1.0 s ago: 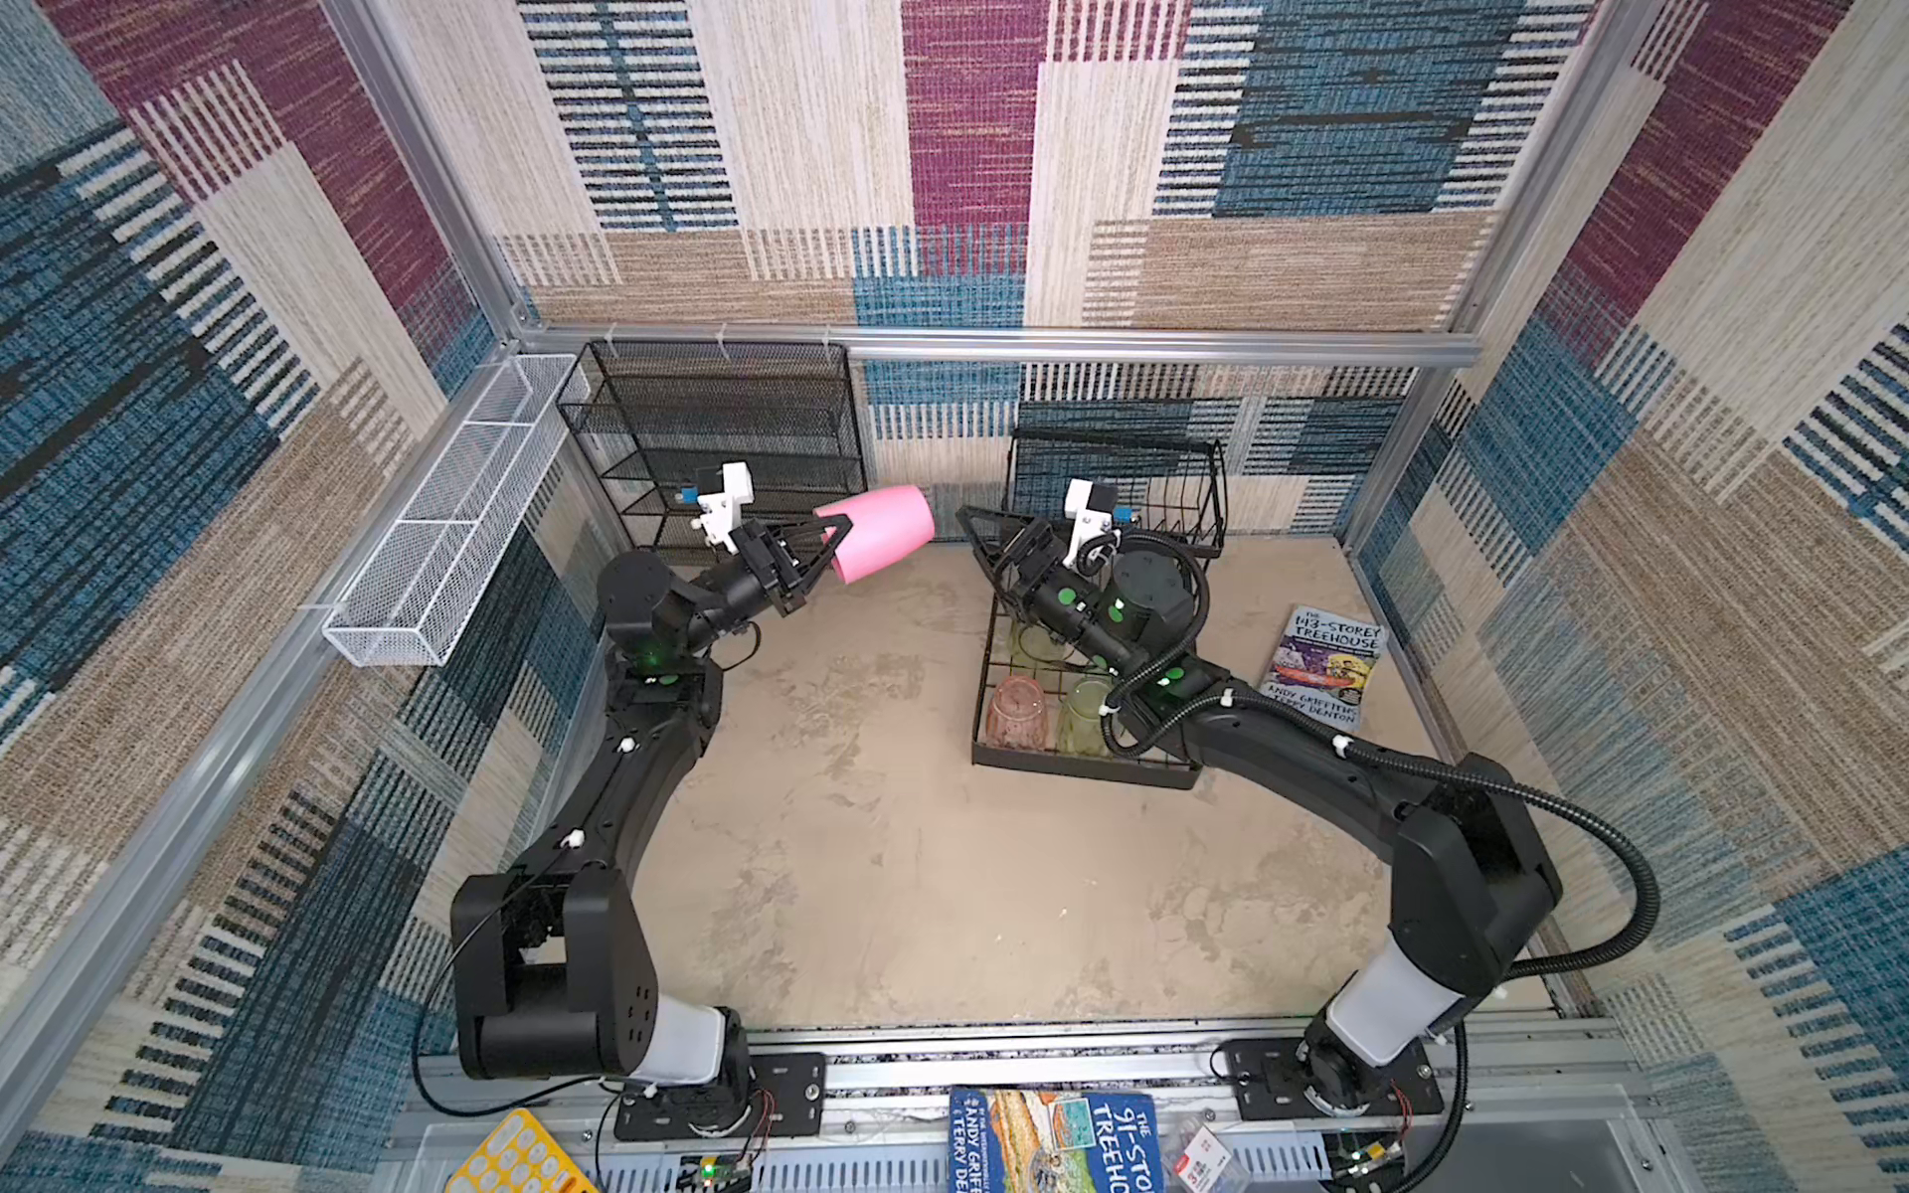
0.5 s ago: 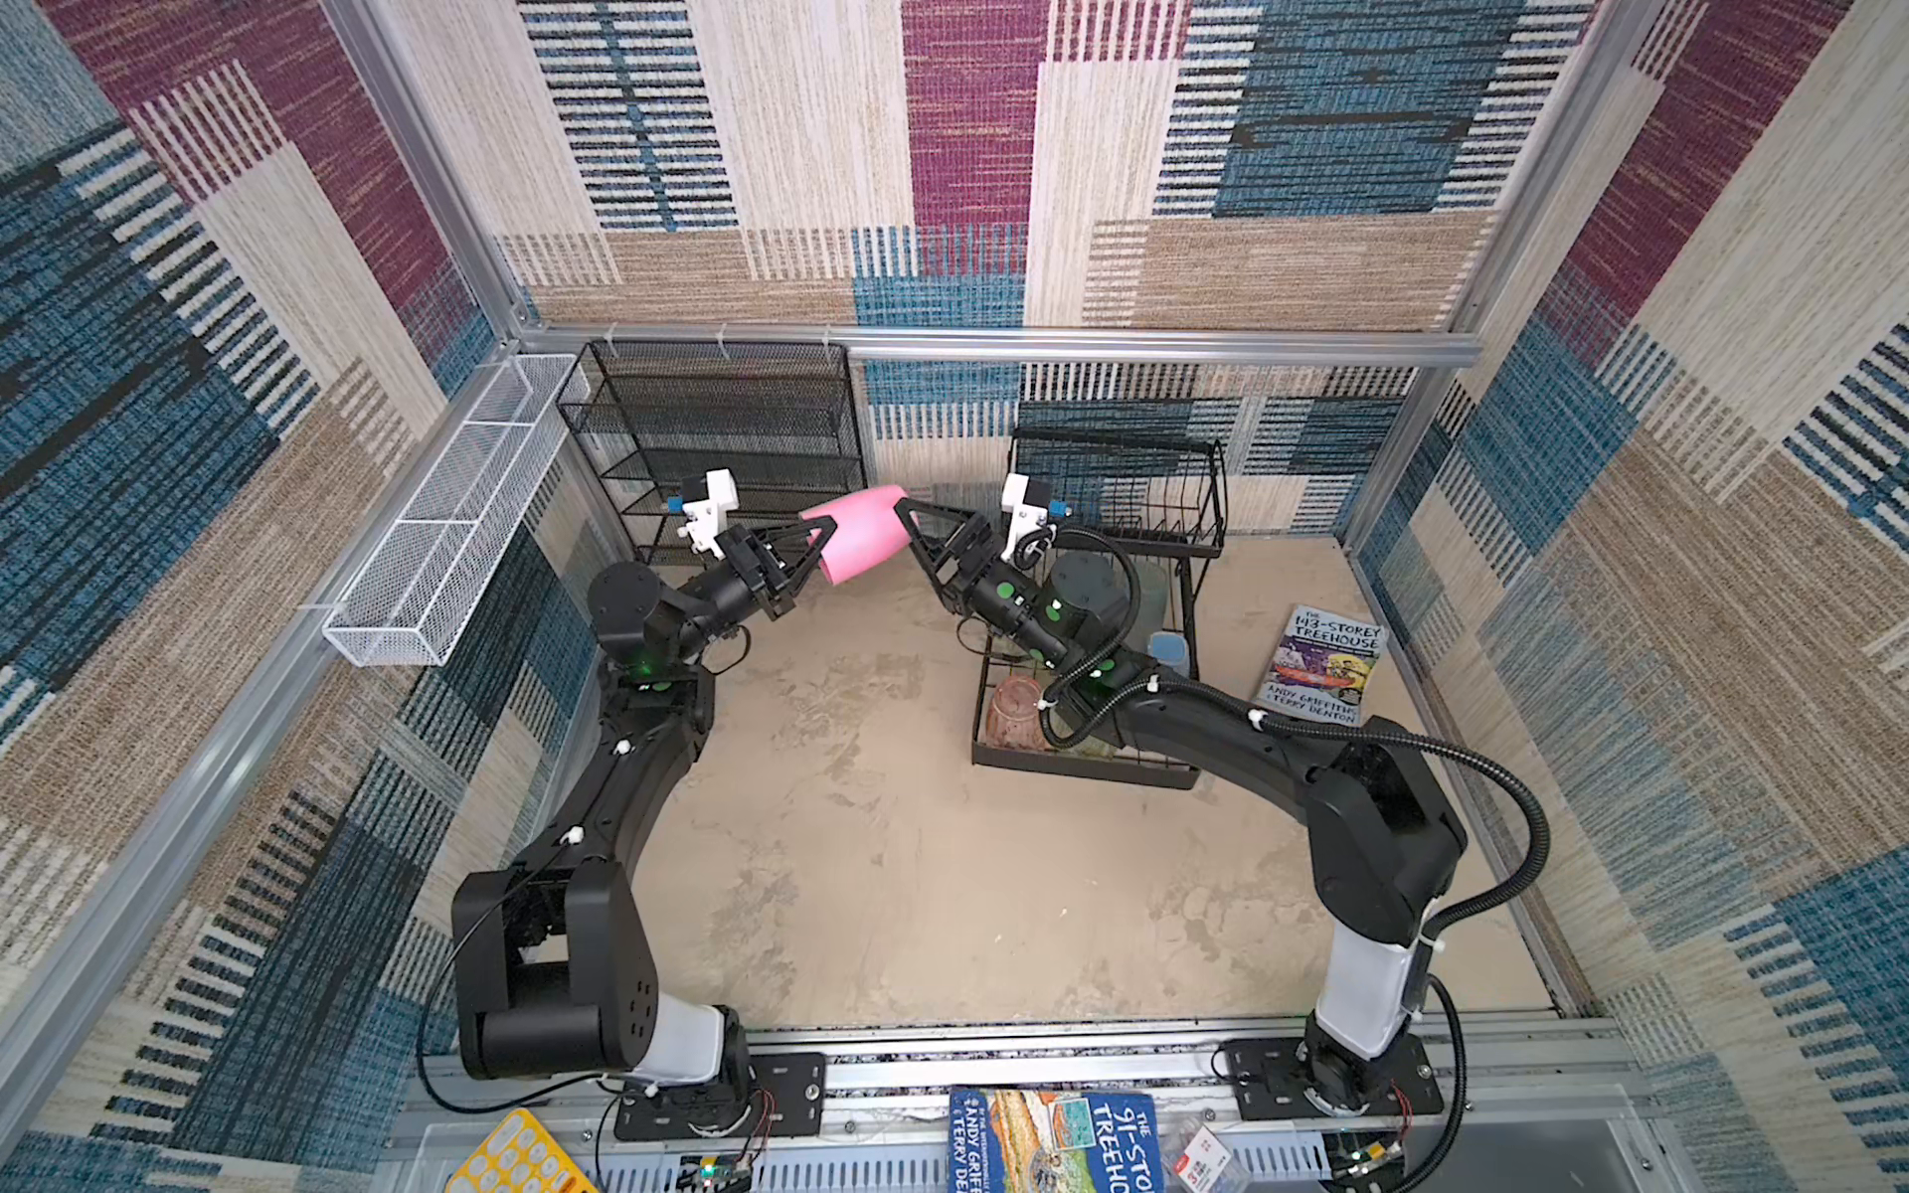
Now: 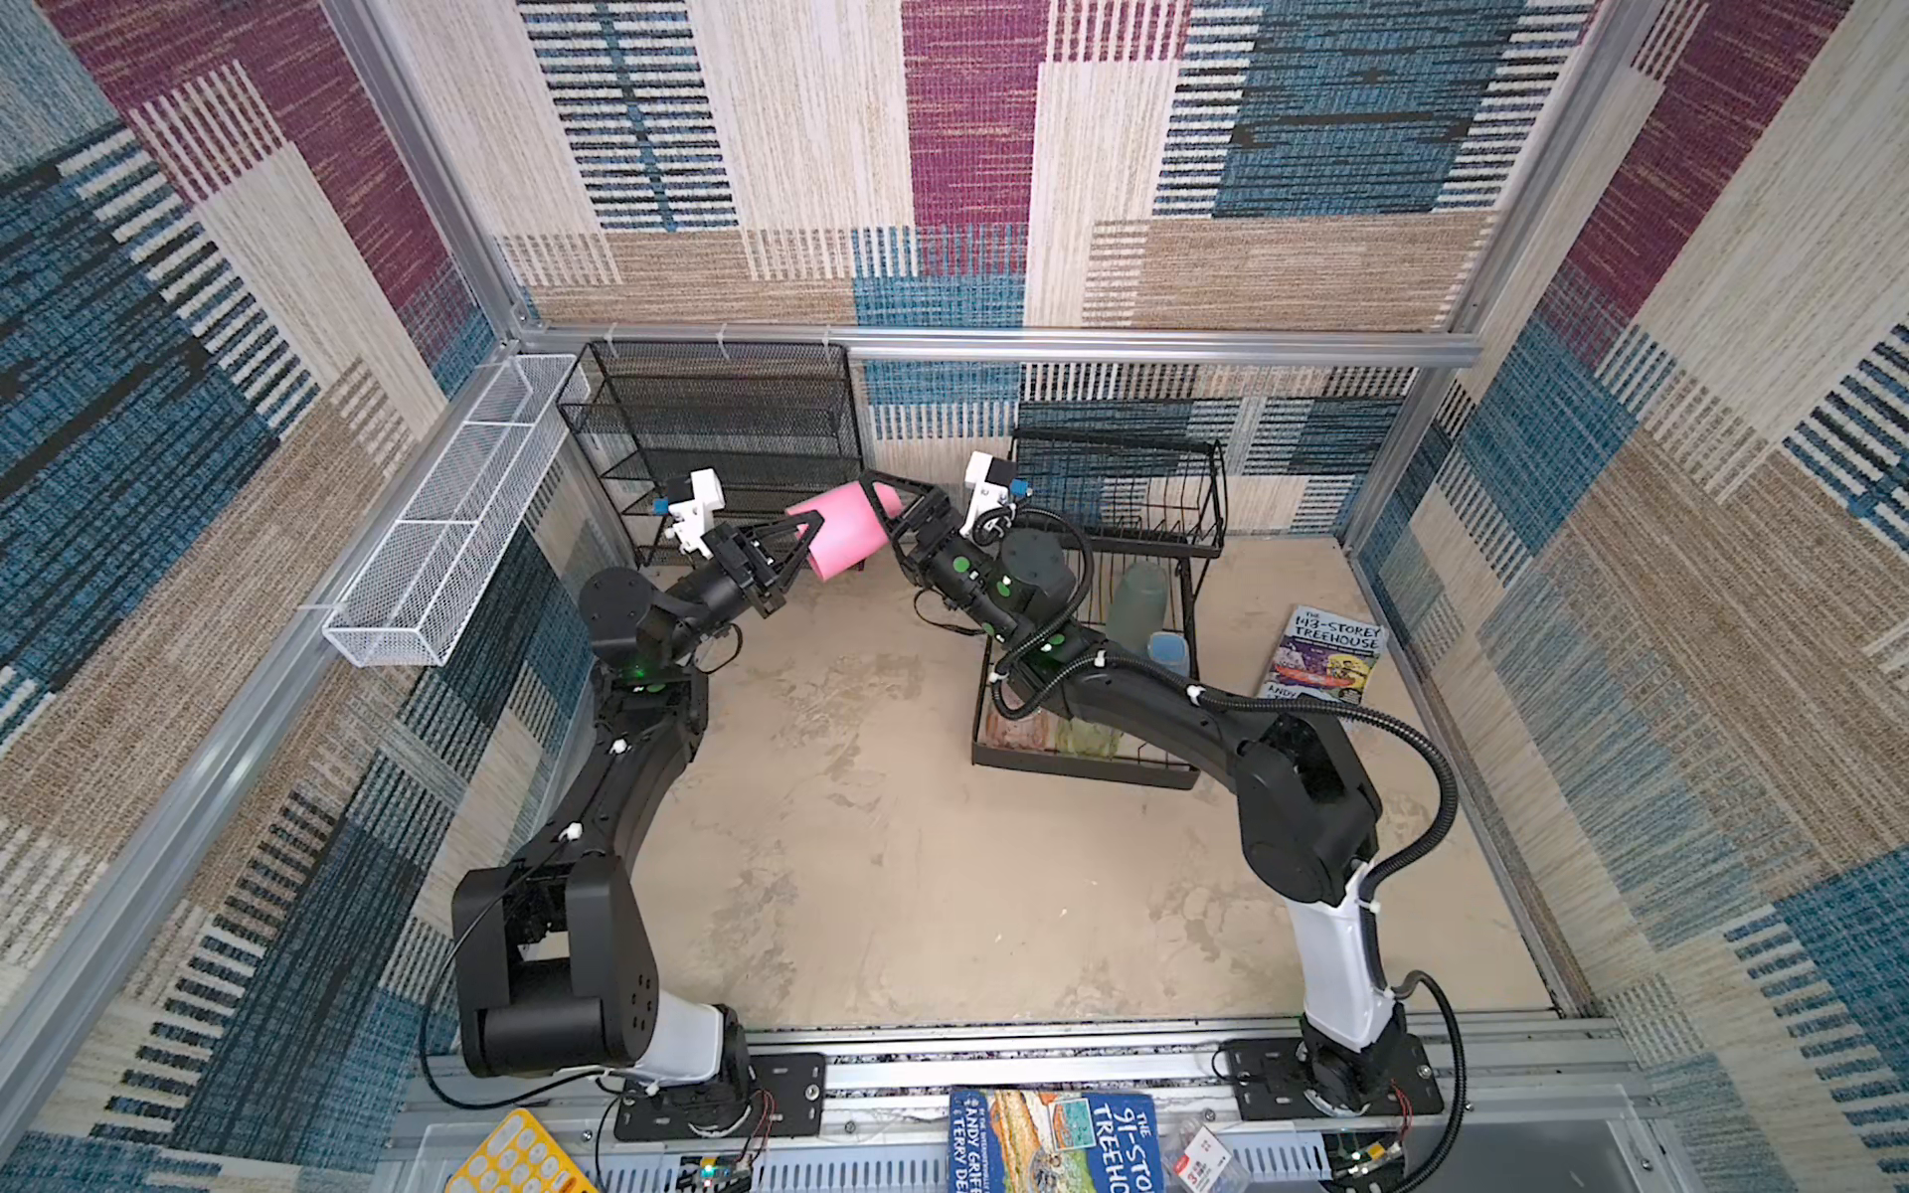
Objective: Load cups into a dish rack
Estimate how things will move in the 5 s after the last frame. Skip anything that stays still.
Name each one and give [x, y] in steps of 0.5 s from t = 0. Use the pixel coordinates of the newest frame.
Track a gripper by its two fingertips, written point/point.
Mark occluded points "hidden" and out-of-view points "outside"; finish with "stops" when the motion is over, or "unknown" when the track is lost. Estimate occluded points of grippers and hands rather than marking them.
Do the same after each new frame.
pink plastic cup: [847, 528] [841, 528] [839, 525] [899, 489] [1028, 429] [1119, 412] [1125, 440] [1123, 459] [1120, 472] stops
robot's left gripper: [819, 519]/[818, 517] [816, 520]/[815, 518] [817, 522]/[816, 520] [821, 541]/[814, 514] [829, 550]/[827, 519] [828, 557]/[853, 535] [795, 574]/[841, 554] stops
robot's right gripper: [864, 475]/[879, 510] [842, 483]/[860, 516] [841, 491]/[852, 513] [863, 456]/[897, 472] [1019, 395]/[1074, 404] [1094, 382]/[1151, 389] [1089, 413]/[1143, 415] [1087, 422]/[1139, 423] [1093, 448]/[1145, 447] [1081, 451]/[1138, 448] [1068, 450]/[1142, 445]

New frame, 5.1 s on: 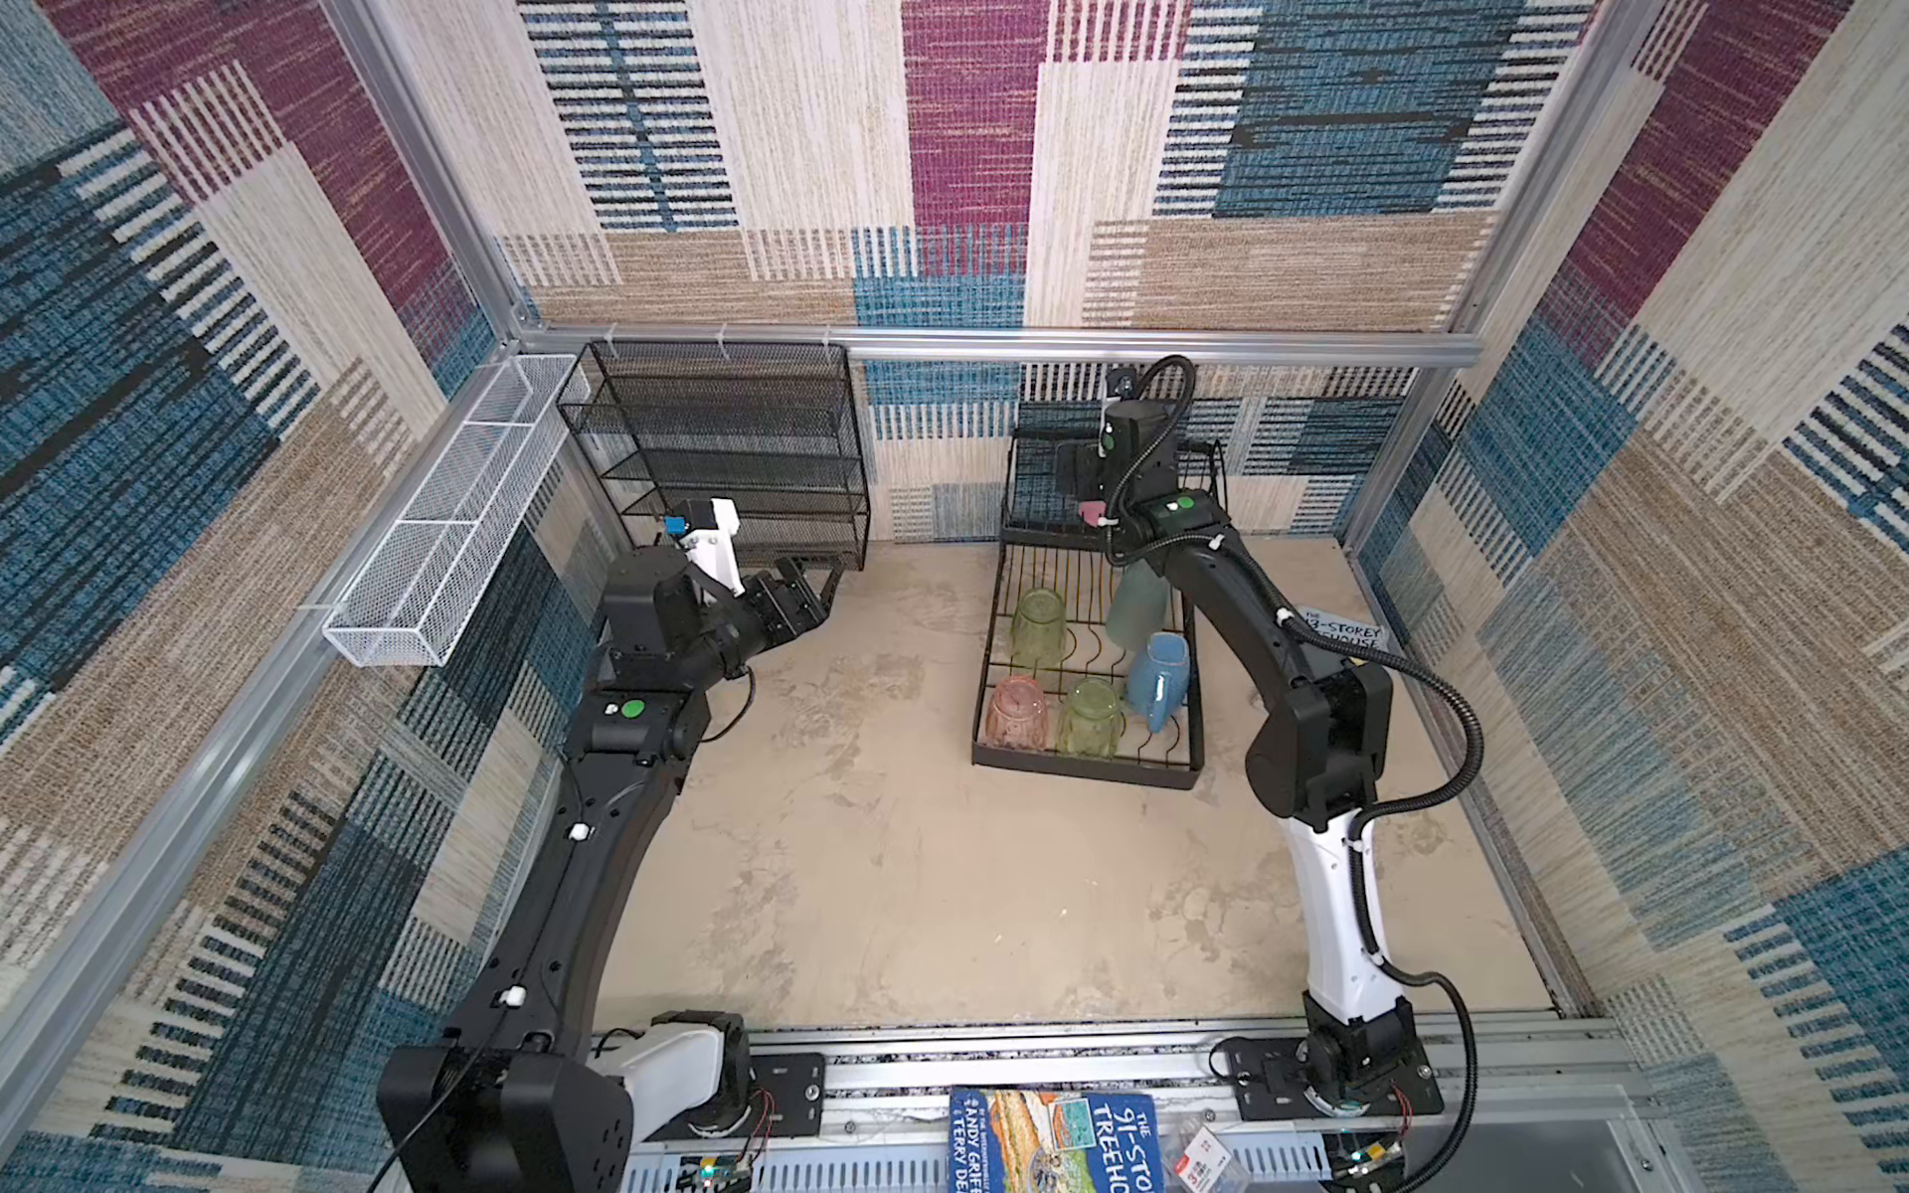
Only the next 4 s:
robot's left gripper: [795, 583]/[840, 561] [794, 583]/[840, 561] [789, 584]/[837, 562] [787, 593]/[850, 587] [736, 647]/[813, 645] [685, 725]/[759, 707] [709, 730]/[783, 722] stops
robot's right gripper: [1069, 446]/[1144, 441] [1073, 421]/[1150, 416] [1106, 393]/[1190, 390] [1251, 486]/[1343, 498] [1303, 621]/[1387, 649] [1264, 696]/[1344, 714] [1240, 697]/[1318, 705] stops

